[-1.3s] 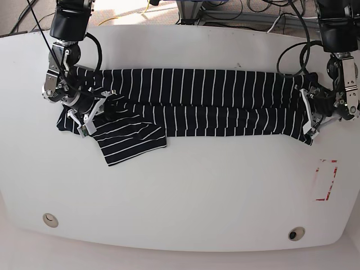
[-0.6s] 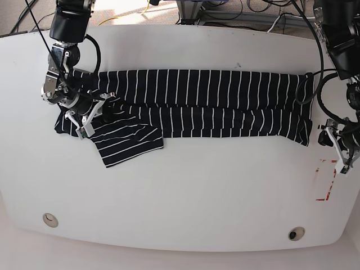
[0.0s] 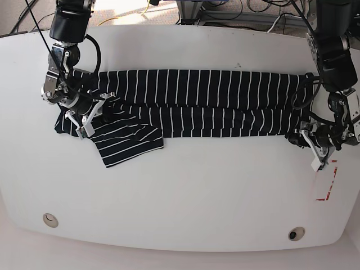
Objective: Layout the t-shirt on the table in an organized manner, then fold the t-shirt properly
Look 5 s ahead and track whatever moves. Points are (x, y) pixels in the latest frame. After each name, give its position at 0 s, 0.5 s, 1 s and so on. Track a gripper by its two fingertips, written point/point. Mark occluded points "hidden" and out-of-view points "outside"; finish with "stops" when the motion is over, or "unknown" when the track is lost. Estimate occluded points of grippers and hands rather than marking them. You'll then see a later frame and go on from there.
robot's left gripper: (304, 148)/(291, 145) (296, 143)/(288, 141) (296, 143)/(296, 142) (309, 132)/(309, 131) (313, 108)/(313, 108) (319, 95)/(308, 89) (331, 100)/(319, 92) (320, 125)/(308, 114) (303, 140)/(289, 132) (305, 141)/(292, 136) (326, 121)/(312, 116)

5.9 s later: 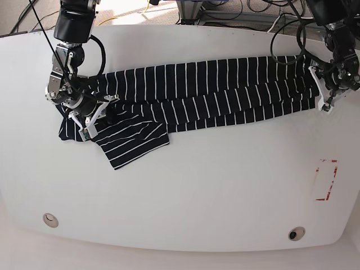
navy striped t-shirt: (179, 102) (181, 99) (182, 98) (182, 98) (182, 98) (181, 98) (181, 98) (179, 98) (177, 98) (182, 101) (186, 104)
robot's left gripper: (323, 87)/(310, 81) (334, 86)/(321, 78) (337, 104)/(324, 95) (324, 144)/(310, 136) (308, 131)/(295, 126) (306, 97)/(294, 90) (315, 88)/(302, 80) (303, 92)/(294, 87) (293, 97)/(288, 94) (305, 106)/(301, 104) (308, 110)/(303, 108)
robot's right gripper: (115, 119)/(112, 120) (115, 119)/(112, 120) (115, 119)/(112, 120) (115, 119)/(112, 120) (115, 120)/(112, 120) (115, 120)/(112, 120) (115, 120)/(112, 120) (115, 120)/(112, 121) (114, 118)/(111, 119) (114, 129)/(96, 136) (118, 155)/(90, 159)

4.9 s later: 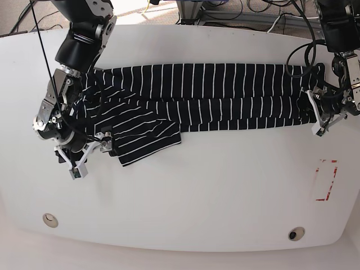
robot's right gripper: (114, 155)/(85, 161) (129, 155)/(104, 156) (133, 153)/(109, 153) (154, 148)/(129, 151) (141, 148)/(139, 149) (140, 151)/(139, 151) (167, 136)/(166, 137) (167, 106)/(166, 107) (175, 80)/(157, 97) (158, 82)/(137, 103) (120, 104)/(115, 106)

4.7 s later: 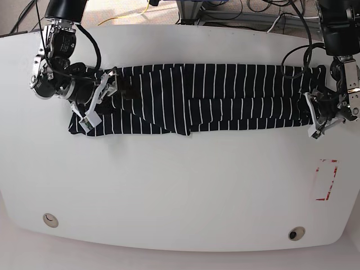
navy striped t-shirt: (192, 99) (192, 99) (195, 103) (198, 105) (200, 105) (204, 105) (207, 107) (207, 107) (206, 106) (206, 105) (195, 106)
robot's left gripper: (305, 110)/(300, 107) (304, 111)/(299, 108) (301, 110)/(293, 104) (325, 122)/(311, 116) (337, 107)/(325, 105) (328, 101)/(317, 102) (316, 108)/(305, 109) (308, 107)/(305, 107) (308, 108)/(306, 108) (310, 106)/(308, 106) (300, 117)/(297, 116)
robot's right gripper: (136, 97)/(117, 111) (120, 102)/(119, 102) (125, 106)/(125, 106) (126, 106)/(125, 106) (126, 106)/(125, 106) (133, 105)/(133, 105) stops

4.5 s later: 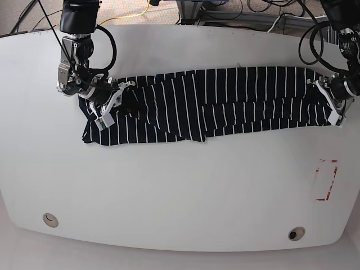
navy striped t-shirt: (206, 105) (195, 106) (185, 107) (174, 108) (174, 107) (175, 106) (176, 106) stops
robot's left gripper: (310, 106)/(308, 106) (300, 117)/(297, 116) (255, 128)/(253, 125) (224, 116)/(221, 113) (224, 118)/(221, 113) (214, 121)/(206, 107) (260, 141)/(249, 128) (266, 123)/(254, 110) (257, 106)/(246, 94) (240, 101)/(237, 98) (200, 97)/(198, 92)

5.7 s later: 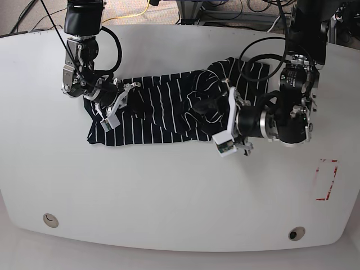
robot's left gripper: (203, 131)/(196, 114) (232, 135)/(223, 121) (221, 126)/(212, 112) (229, 134)/(220, 122) (229, 131)/(220, 119) (224, 122)/(219, 115) (219, 122)/(218, 121) (228, 130)/(228, 130) (236, 146)/(236, 146) (221, 146)/(220, 144) (222, 153)/(210, 140)

